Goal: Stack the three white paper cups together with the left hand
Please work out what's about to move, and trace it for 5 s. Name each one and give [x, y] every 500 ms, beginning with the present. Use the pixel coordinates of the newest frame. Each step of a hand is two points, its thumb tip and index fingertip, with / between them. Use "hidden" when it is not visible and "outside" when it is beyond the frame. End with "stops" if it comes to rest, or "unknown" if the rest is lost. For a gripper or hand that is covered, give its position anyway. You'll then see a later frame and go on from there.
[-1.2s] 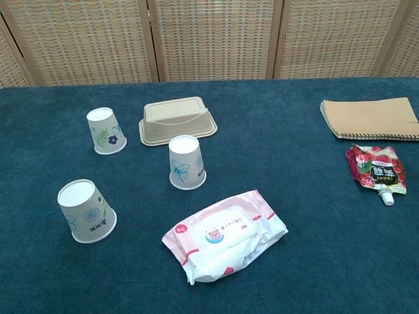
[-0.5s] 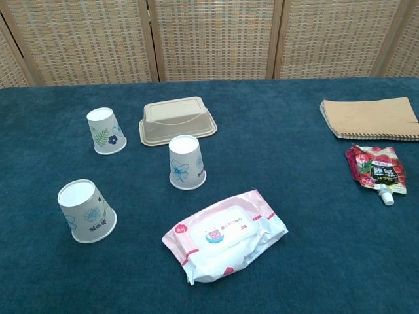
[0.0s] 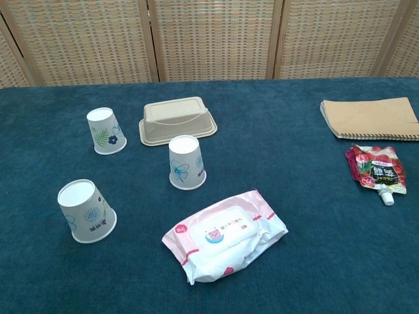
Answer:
white paper cup with light blue flowers and lettering: [87, 211] [87, 211] [87, 211] [88, 208] [100, 176] [146, 132] [181, 132] [184, 151] [187, 160] stops
silver and black robot hand: outside [0, 193]/[19, 147] [32, 204]/[57, 159] [67, 212]/[95, 170] [84, 179]/[101, 147] [131, 134]/[145, 102] [166, 131]/[183, 96] [145, 132]/[166, 86] [81, 112]/[99, 65] [73, 120]/[88, 82] [86, 132]/[99, 100]

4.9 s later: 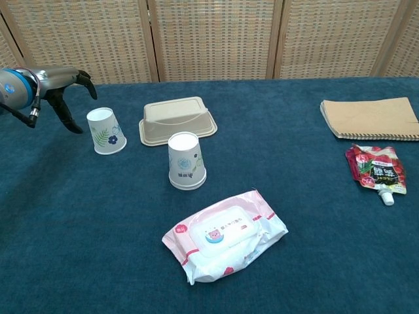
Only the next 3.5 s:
white paper cup with green fern and navy flower: [106, 132] [110, 130] [109, 109] [130, 80] [160, 106] [172, 121] [180, 135] [184, 154]
silver and black robot hand: [82, 132]/[96, 98] [102, 130]/[111, 107] [99, 109]/[106, 84] [114, 78]/[124, 48] [145, 105]/[159, 74] [158, 121]/[170, 91] [161, 130]/[175, 93] [155, 131]/[175, 78]

